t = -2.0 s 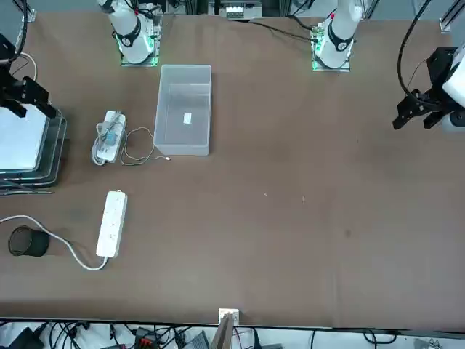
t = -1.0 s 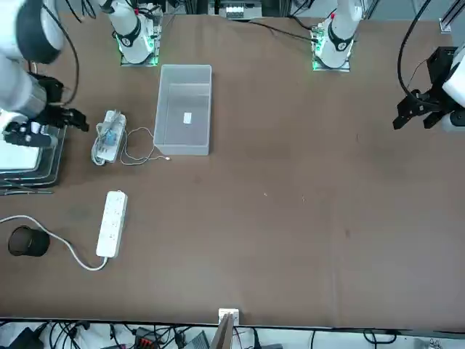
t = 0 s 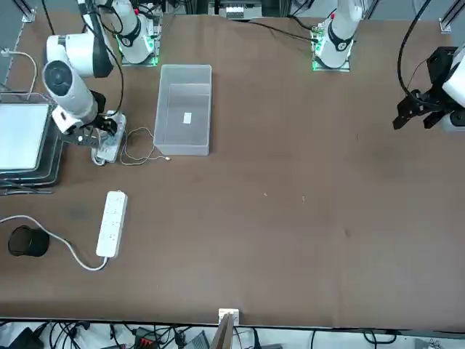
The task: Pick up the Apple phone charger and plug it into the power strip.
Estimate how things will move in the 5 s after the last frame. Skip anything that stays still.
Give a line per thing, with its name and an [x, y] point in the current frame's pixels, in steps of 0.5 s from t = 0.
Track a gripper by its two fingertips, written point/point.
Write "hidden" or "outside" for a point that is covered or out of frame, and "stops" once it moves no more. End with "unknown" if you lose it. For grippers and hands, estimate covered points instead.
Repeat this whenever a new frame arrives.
light blue phone charger with white cable: [110, 137] hidden hidden hidden hidden hidden hidden hidden [108, 159] [111, 169] [114, 185]
left gripper: [115, 134]/[99, 131] [122, 135]/[106, 133] [122, 138]/[106, 135] [121, 138]/[106, 136] [120, 139]/[107, 136] [119, 139]/[106, 136] [118, 138]/[106, 135] [117, 139]/[105, 136] [115, 151]/[103, 149] [117, 168]/[105, 165] [121, 183]/[109, 180]

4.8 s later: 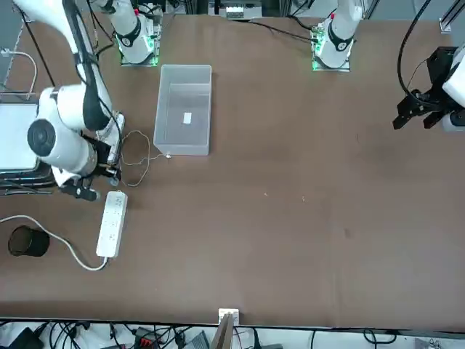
light blue phone charger with white cable: [114, 180] [115, 188] [115, 191] [115, 193] [115, 194] stops
left gripper: [120, 178]/[108, 175] [121, 186]/[109, 184] [120, 192]/[108, 189] [119, 194]/[108, 191] [120, 195]/[109, 193] stops

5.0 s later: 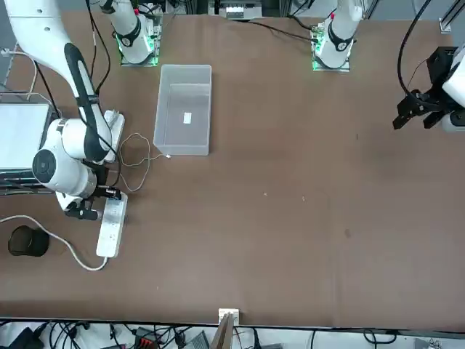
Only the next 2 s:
left gripper: [121, 198]/[109, 196] [120, 203]/[107, 196] [103, 197]/[83, 192] [82, 173]/[57, 169] [72, 159]/[45, 155]

